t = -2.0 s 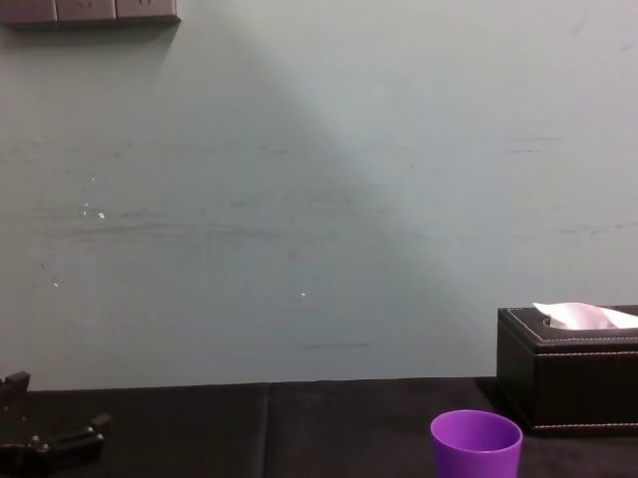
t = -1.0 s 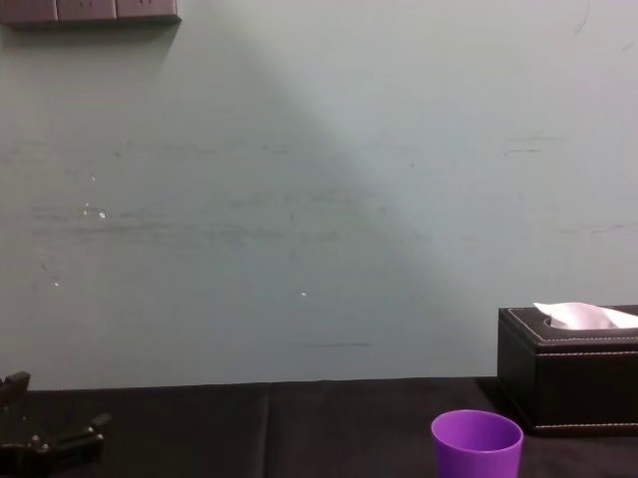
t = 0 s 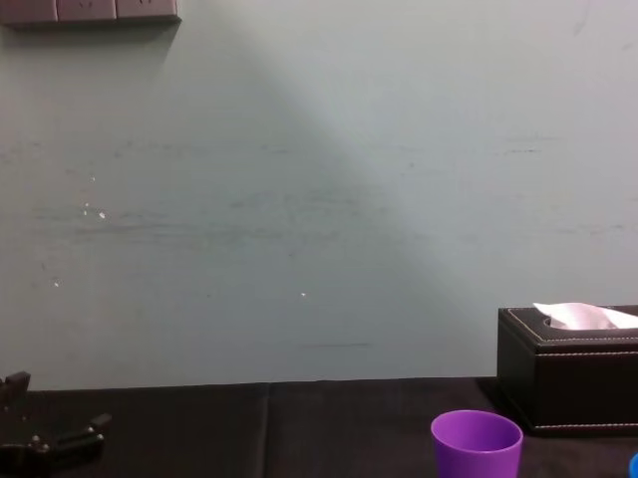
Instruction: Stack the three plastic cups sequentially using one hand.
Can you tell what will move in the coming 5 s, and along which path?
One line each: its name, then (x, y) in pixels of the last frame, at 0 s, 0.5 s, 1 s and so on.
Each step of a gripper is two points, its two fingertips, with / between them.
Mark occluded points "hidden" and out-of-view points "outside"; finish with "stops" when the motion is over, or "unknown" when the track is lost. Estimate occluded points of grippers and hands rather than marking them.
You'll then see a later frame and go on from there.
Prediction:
blue plastic cup: (636, 470) (630, 412) (574, 352) (536, 362) (498, 373) (488, 396) (484, 421) (474, 441) (476, 447) stops
right gripper: outside outside (543, 337)/(590, 317) (506, 347)/(552, 325) (468, 358)/(514, 334) (459, 384)/(504, 357) (457, 409)/(503, 379) (454, 410)/(511, 374) (453, 409)/(514, 372) (473, 401)/(534, 365) outside

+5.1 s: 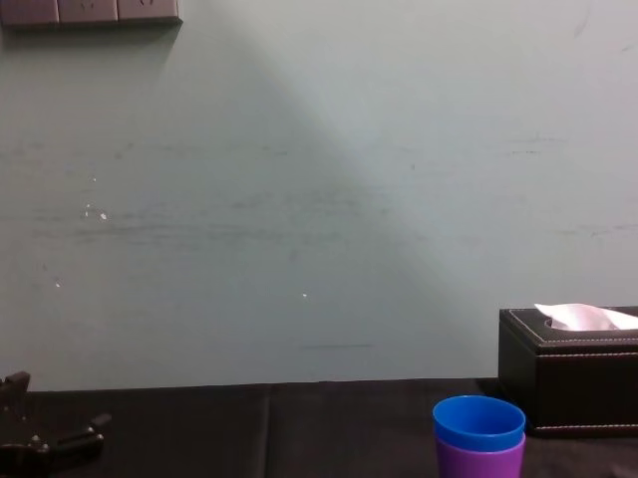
yellow-green plastic cup: hidden hidden hidden hidden hidden hidden hidden (583, 472) (598, 424) (544, 324) (487, 335)
right gripper: outside outside outside outside outside outside outside outside (551, 434)/(618, 401) (497, 335)/(555, 309) (448, 346)/(492, 320)

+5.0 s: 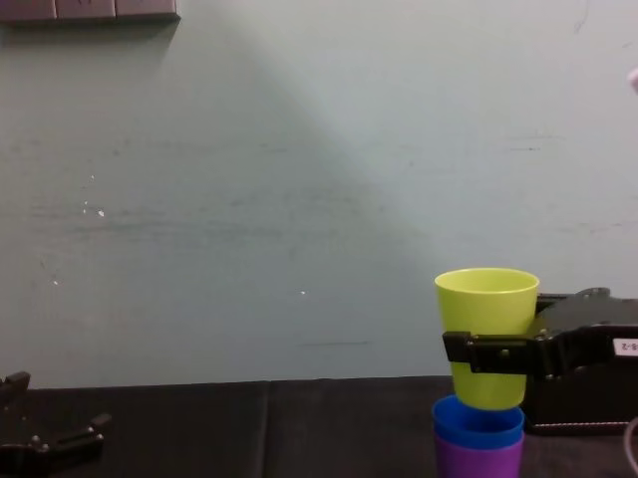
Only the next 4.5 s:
yellow-green plastic cup: (487, 335) (482, 353) (480, 376) (480, 382) (480, 389) (480, 407) (480, 425) (480, 436) stops
right gripper: (448, 346)/(492, 320) (443, 363)/(489, 335) (443, 387)/(488, 357) (444, 394)/(488, 363) (463, 389)/(508, 358) (512, 378)/(558, 349) (561, 367)/(608, 339) (590, 361)/(636, 333) outside outside

